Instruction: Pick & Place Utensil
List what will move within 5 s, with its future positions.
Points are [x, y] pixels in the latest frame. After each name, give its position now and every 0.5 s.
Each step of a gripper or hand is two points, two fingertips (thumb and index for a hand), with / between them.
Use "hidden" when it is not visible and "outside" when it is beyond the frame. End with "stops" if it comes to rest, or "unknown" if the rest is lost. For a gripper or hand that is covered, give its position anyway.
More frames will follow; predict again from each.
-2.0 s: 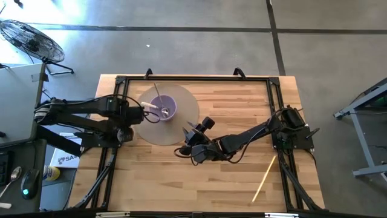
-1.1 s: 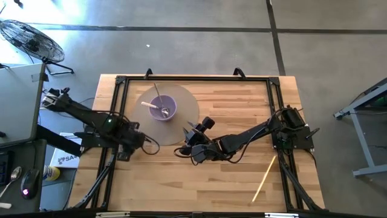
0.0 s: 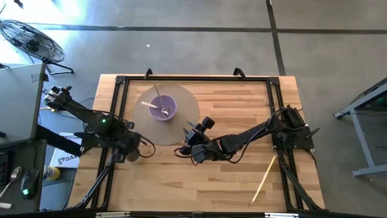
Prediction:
beige cup: [134, 154] [132, 153] [133, 154] [133, 154] [134, 154] [138, 154] [141, 155] [150, 155] [172, 149] [193, 147] [197, 148]
robot's left gripper: [132, 142]/[130, 151] [119, 141]/[118, 150] [121, 150]/[120, 160] [123, 149]/[123, 165] [136, 148]/[136, 164] [144, 148]/[143, 164] [146, 150]/[146, 163] [157, 149]/[156, 164] [178, 144]/[176, 158] [198, 142]/[197, 156] [202, 143]/[201, 158]
robot's right gripper: [183, 127]/[187, 122] [183, 127]/[187, 122] [183, 127]/[187, 122] [183, 127]/[187, 122] [183, 127]/[187, 122] [182, 129]/[186, 124] [182, 129]/[186, 124] [181, 144]/[184, 138] [201, 156]/[204, 151] [227, 156]/[231, 151] [216, 155]/[219, 151]

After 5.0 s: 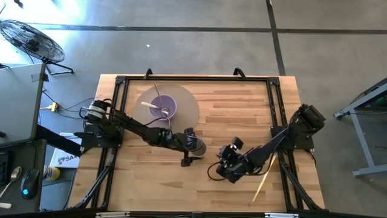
beige cup: [197, 148] [197, 148] [196, 149] [193, 148] [193, 149] [192, 149] [191, 148] [191, 138] [195, 111] [192, 93] [189, 90]
robot's left gripper: [202, 143]/[201, 158] [202, 143]/[200, 159] [201, 143]/[199, 159] [197, 142]/[196, 158] [195, 144]/[194, 159] [191, 146]/[189, 161] [189, 143]/[188, 158] [184, 141]/[183, 156] [165, 146]/[163, 162] [160, 156]/[156, 171] [161, 156]/[156, 171]
robot's right gripper: [216, 155]/[219, 151] [206, 157]/[212, 146] [204, 155]/[211, 141] [200, 157]/[206, 142] [197, 160]/[201, 144] [192, 161]/[195, 145] [187, 159]/[189, 143] [188, 155]/[190, 141] [189, 119]/[196, 108] [188, 94]/[196, 86] [183, 93]/[191, 84]

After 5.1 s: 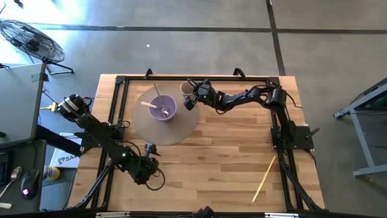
robot's right gripper: [183, 94]/[191, 85] [183, 94]/[192, 85] [184, 98]/[193, 89] [192, 103]/[200, 94] [192, 99]/[198, 93] [190, 99]/[195, 94] [190, 96]/[195, 91] [201, 107]/[206, 102] [230, 139]/[236, 135] [251, 167]/[256, 160] [266, 183]/[269, 175]

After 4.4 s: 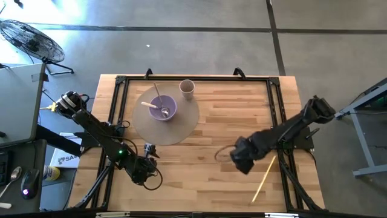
yellow straw: [264, 179] [264, 179] [264, 179] [263, 179] [261, 176] [258, 173] [233, 158] [201, 138] [173, 110] [182, 79] [187, 76]
robot's left gripper: [160, 158]/[155, 174] [160, 158]/[155, 174] [160, 158]/[155, 174] [160, 158]/[155, 174] [160, 158]/[155, 174] [160, 158]/[155, 174] [160, 158]/[155, 174] [158, 164]/[151, 180] [147, 159]/[141, 176] stops
robot's right gripper: [247, 162]/[253, 155] [263, 181]/[266, 173] [266, 181]/[267, 172] [265, 182]/[265, 173] [259, 177]/[259, 169] [255, 173]/[255, 170] [243, 168]/[243, 168] [203, 136]/[203, 136] [167, 107]/[167, 106] [183, 73]/[183, 73] [185, 78]/[187, 77]

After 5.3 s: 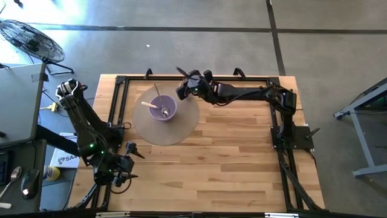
robot's left gripper: [145, 158]/[138, 176] [144, 160]/[137, 177] [144, 160]/[137, 177] [145, 163]/[138, 180] [146, 164]/[138, 181] [148, 166]/[139, 182] [161, 139]/[155, 156] [156, 125]/[151, 142] [155, 112]/[154, 129] [152, 111]/[152, 128] [154, 115]/[154, 131]
robot's right gripper: [184, 79]/[188, 77] [203, 74]/[208, 71] [213, 115]/[215, 112] [230, 126]/[230, 123] [234, 125]/[234, 123] [242, 125]/[242, 122] stops

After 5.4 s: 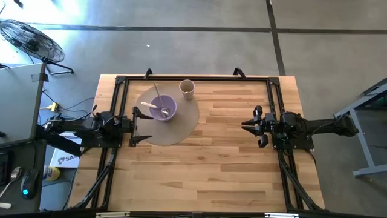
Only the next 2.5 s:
human hand: outside outside outside [33, 203]/[14, 203] [35, 196]/[18, 193] [38, 189]/[22, 184]

